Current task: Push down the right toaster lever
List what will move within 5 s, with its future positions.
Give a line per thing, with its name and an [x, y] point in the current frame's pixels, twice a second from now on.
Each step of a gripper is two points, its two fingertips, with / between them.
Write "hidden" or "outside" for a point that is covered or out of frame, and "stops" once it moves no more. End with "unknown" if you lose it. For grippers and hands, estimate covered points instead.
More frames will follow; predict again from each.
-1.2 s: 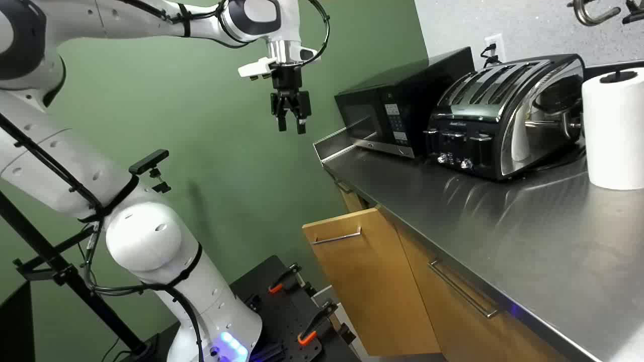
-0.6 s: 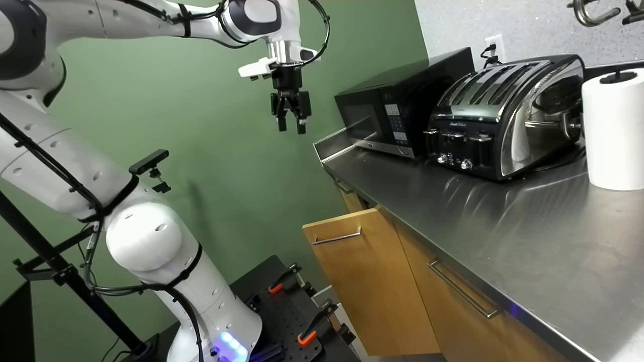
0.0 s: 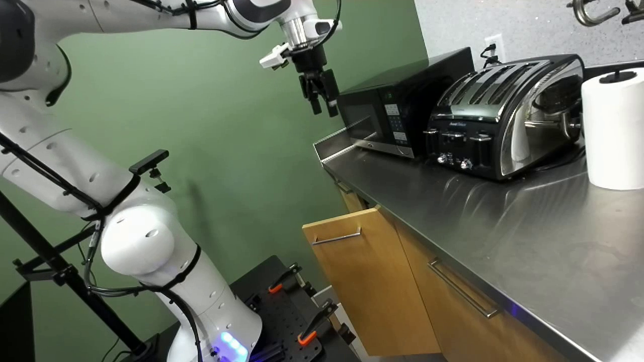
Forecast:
gripper: [336, 115]/[320, 113] [395, 100]/[376, 104] [400, 98]/[380, 103] [435, 104]/[410, 108] [468, 114]/[437, 117] [469, 112]/[438, 115] [469, 117]/[444, 119] [471, 125]/[464, 125] [484, 127]/[484, 127] [483, 131]/[482, 131] [482, 134]/[482, 134]

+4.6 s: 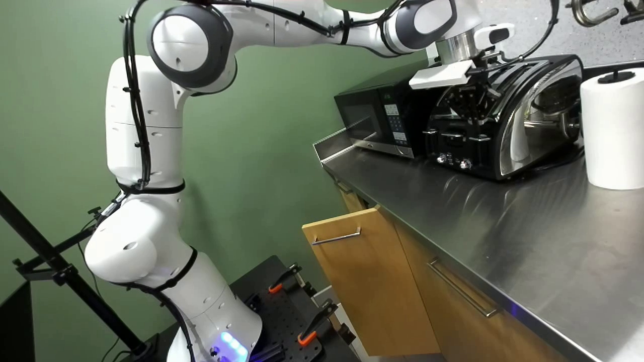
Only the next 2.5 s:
black toaster lever: [481, 138] [481, 138] [481, 149] [481, 161] [480, 151] [480, 138]
gripper: [482, 132]/[482, 132] [482, 135]/[482, 135] [481, 146]/[481, 146] [478, 162]/[478, 162] [482, 154]/[481, 153] [484, 120]/[484, 120]

